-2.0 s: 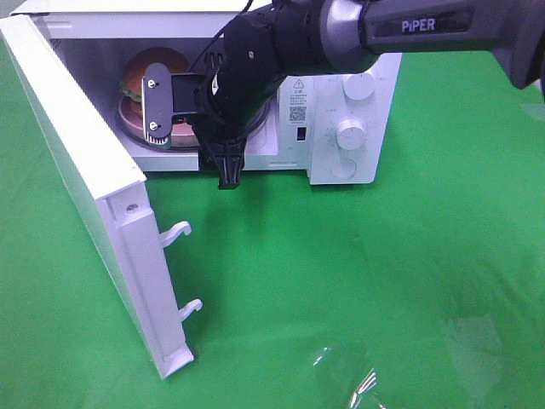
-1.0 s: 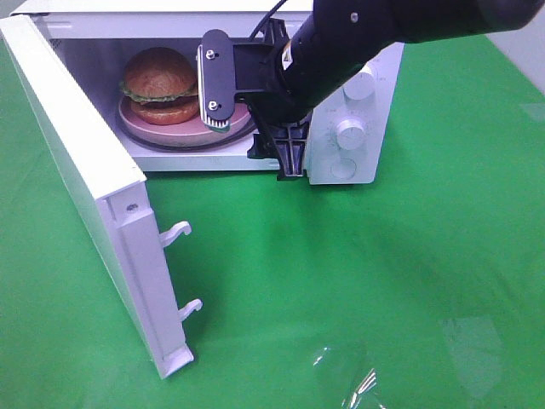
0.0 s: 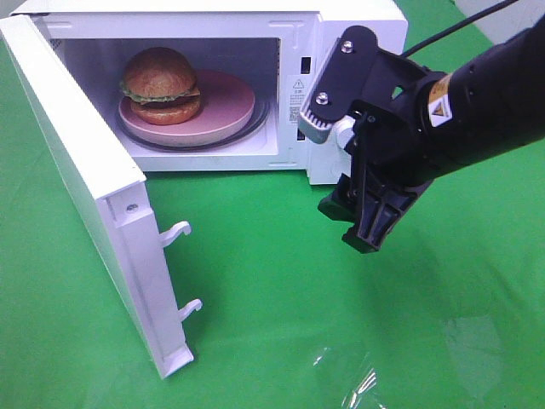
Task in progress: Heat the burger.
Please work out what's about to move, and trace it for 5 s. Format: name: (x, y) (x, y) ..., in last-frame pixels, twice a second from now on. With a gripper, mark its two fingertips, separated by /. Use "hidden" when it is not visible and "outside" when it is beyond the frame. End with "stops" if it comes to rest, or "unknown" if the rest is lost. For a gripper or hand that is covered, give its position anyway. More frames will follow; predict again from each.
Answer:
right gripper: (323, 207)/(370, 112) (393, 278)/(441, 186) outside outside outside outside outside outside outside outside outside

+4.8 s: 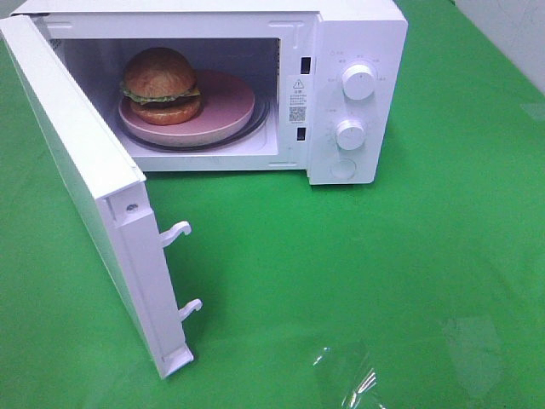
white microwave door: (92, 181) (92, 181) (92, 181) (92, 181) (92, 181) (92, 181) (96, 180) (117, 163) (157, 125) (173, 107) (174, 103)
left gripper: outside outside outside outside outside outside outside (82, 136)/(76, 135) (154, 111)/(146, 110) (222, 93)/(215, 93) (282, 91)/(274, 91)

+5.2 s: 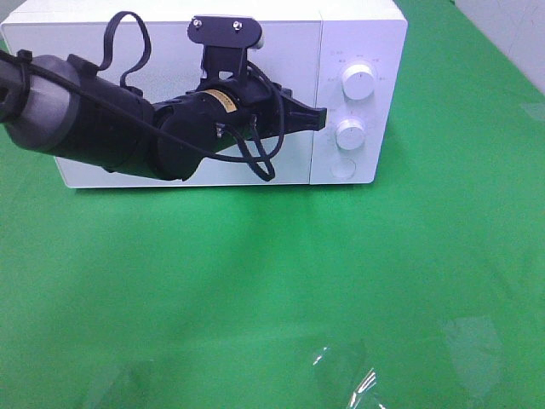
left gripper: (289, 94)/(281, 94) (307, 150)/(227, 153) (291, 185)/(163, 186) (183, 158)/(69, 158) outside outside outside outside outside outside outside

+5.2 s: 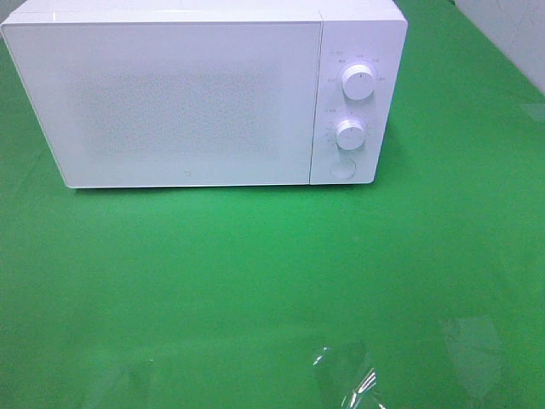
right gripper: outside outside outside outside outside (516, 102)/(543, 102) (469, 121)/(531, 120) (409, 147)/(493, 147) (359, 154)/(447, 154) (330, 141)/(415, 141) (314, 124)/(395, 126)

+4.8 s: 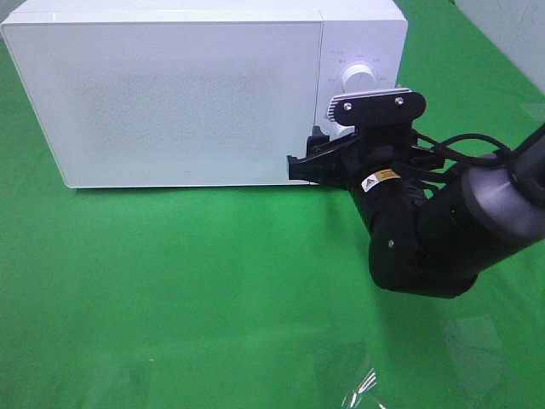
right gripper: (316, 131)/(399, 132) (317, 130)/(394, 131) (325, 132)/(380, 134) (333, 135)/(368, 134) (338, 128)/(362, 142) (348, 119)/(353, 151) (350, 115)/(353, 158) (353, 111)/(353, 166) (359, 111)/(354, 183) (319, 130)/(350, 210) (319, 141)/(305, 186)

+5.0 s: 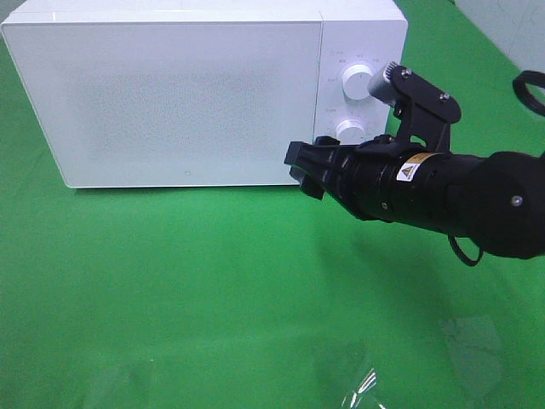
right gripper: (319, 141)/(305, 186) (361, 144)/(364, 196) (417, 153)/(438, 216) (516, 153)/(527, 225) outside outside outside outside outside outside outside

